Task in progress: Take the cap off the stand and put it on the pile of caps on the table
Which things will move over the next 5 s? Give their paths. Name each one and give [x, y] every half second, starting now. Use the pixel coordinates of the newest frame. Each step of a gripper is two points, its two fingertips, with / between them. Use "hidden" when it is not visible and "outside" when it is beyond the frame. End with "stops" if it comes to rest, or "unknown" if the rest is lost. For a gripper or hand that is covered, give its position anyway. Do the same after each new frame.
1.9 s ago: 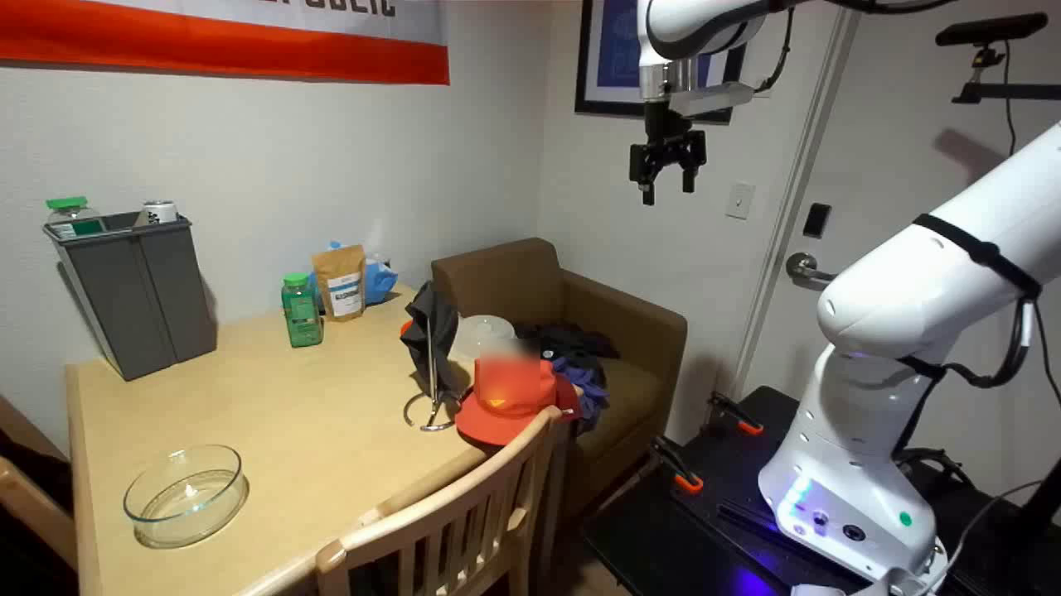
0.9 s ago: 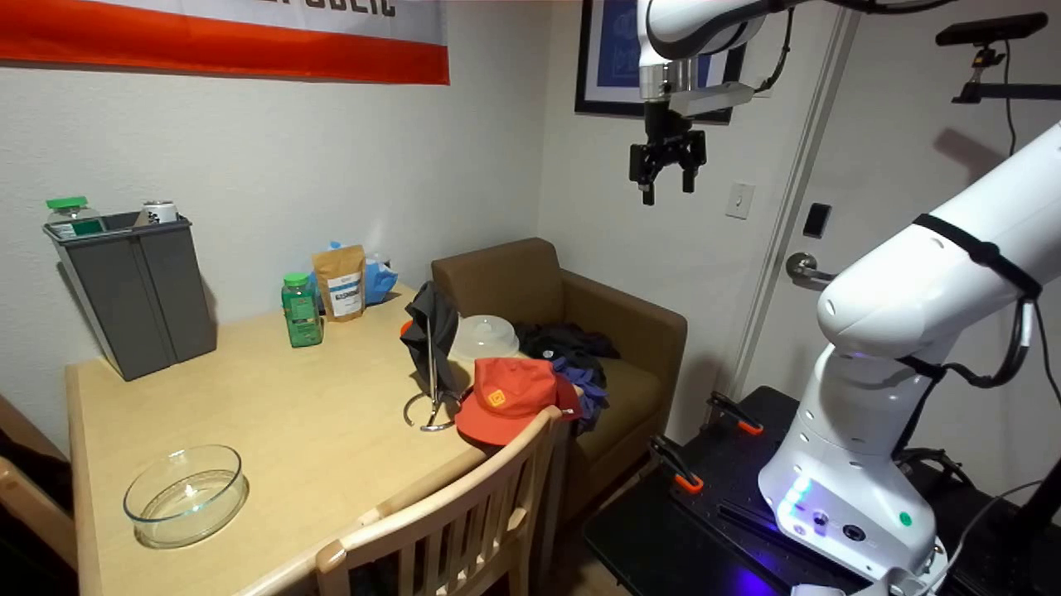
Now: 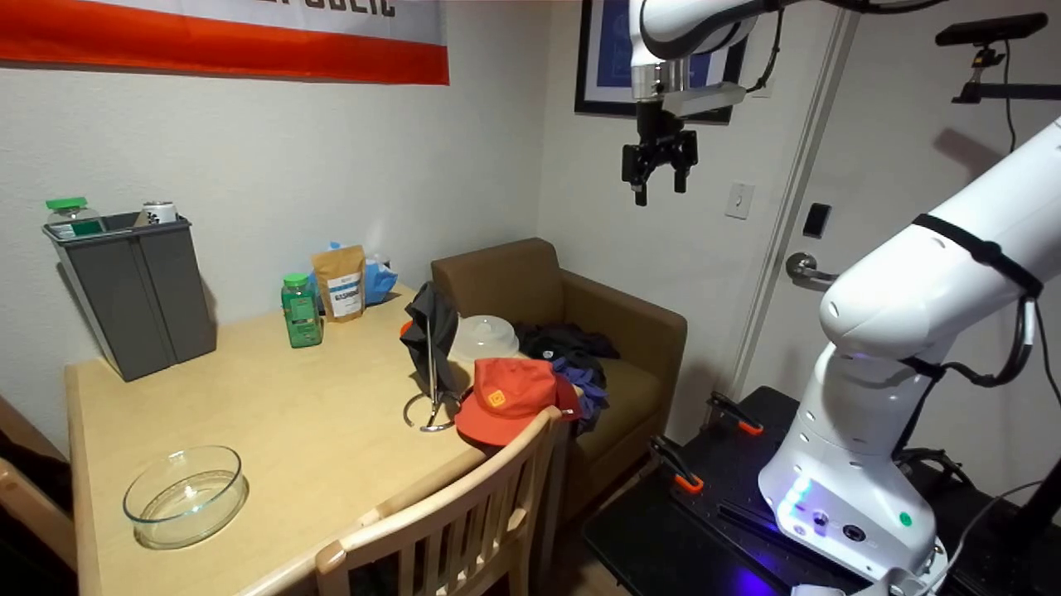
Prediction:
gripper: [677, 193]/[642, 204] [614, 175]/[583, 190] [607, 177]/[576, 192] [545, 208]/[516, 224] [494, 225]/[467, 245] [488, 242]/[452, 254] [469, 281]/[426, 290] [456, 289]/[411, 297] [451, 293]/[406, 301] [454, 299]/[414, 305] [441, 302]/[426, 305]

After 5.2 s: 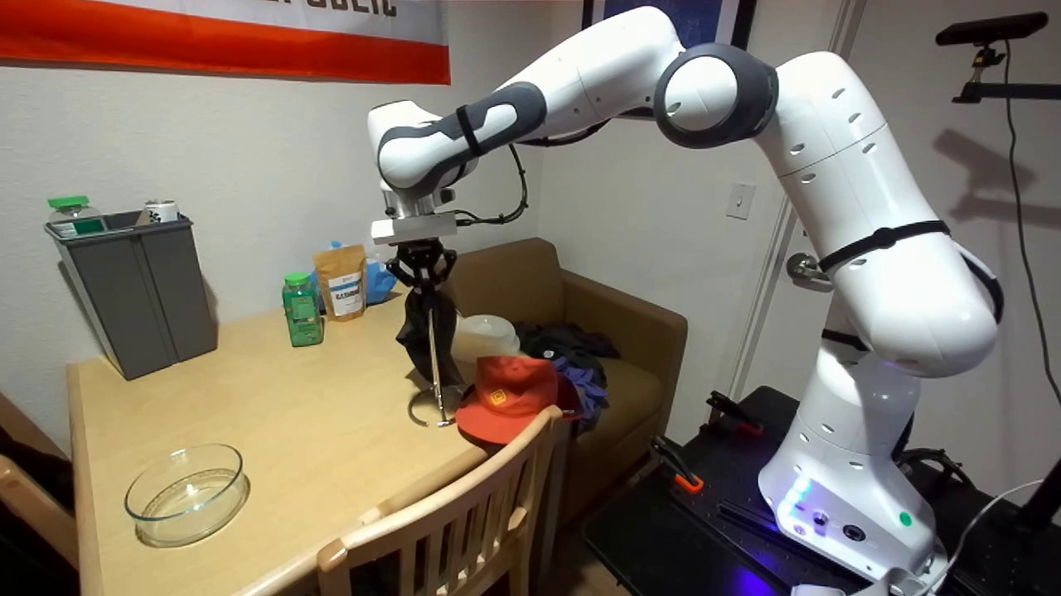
black cap: [429, 338] [426, 332] [421, 317] [420, 314] [421, 333] [416, 334] [409, 335] [410, 336] [411, 336] [412, 334] [414, 323]
gripper: [434, 301]/[427, 302] [431, 299]/[424, 300] [428, 280]/[422, 280] [428, 278]/[422, 279] [428, 298]/[421, 299] [424, 298]/[418, 299] [420, 299]/[413, 299] [427, 299]/[406, 301] [423, 296]/[408, 297] [416, 299]/[415, 299] [419, 287]/[417, 287]

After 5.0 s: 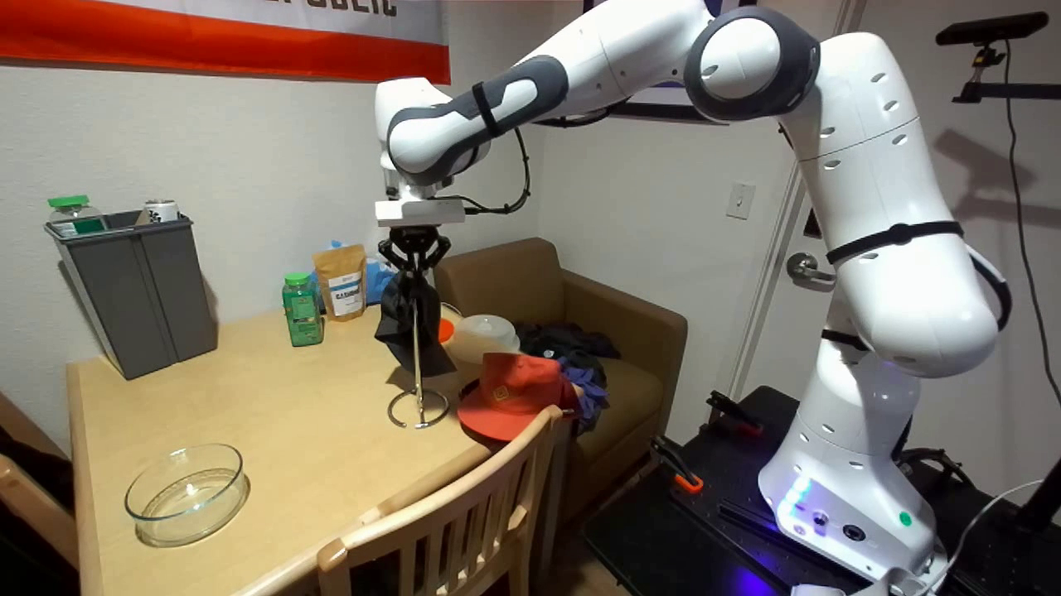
black cap: [414, 323] [414, 286] [424, 235] [461, 250] [484, 277] [486, 308] [480, 343] [477, 368] [484, 378] [493, 379] [498, 380]
gripper: [419, 287]/[417, 287] [426, 243]/[424, 244] [437, 190]/[436, 190] [475, 201]/[473, 201] [506, 233]/[504, 233] [497, 261]/[495, 261] [488, 293]/[486, 293] [488, 320]/[486, 320] [505, 327]/[504, 326] [516, 327]/[514, 327] [534, 337]/[532, 337]

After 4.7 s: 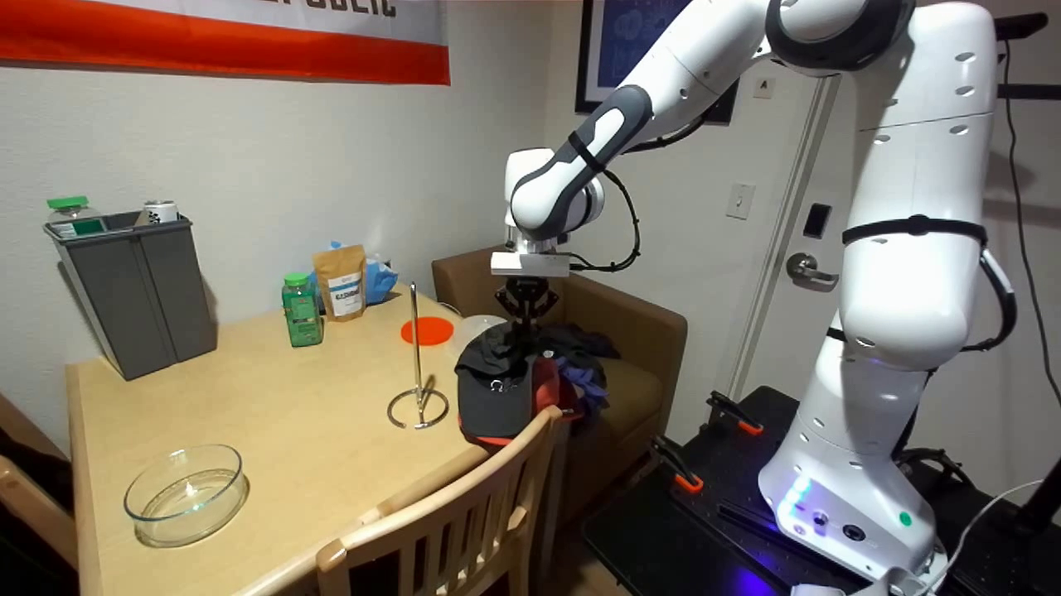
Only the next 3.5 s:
gripper: [527, 333]/[525, 333] [535, 339]/[533, 339] [536, 340]/[534, 340] [534, 339]/[532, 339] [531, 338]/[530, 338] [533, 346]/[530, 346] [538, 333]/[514, 332] [557, 302]/[513, 302]

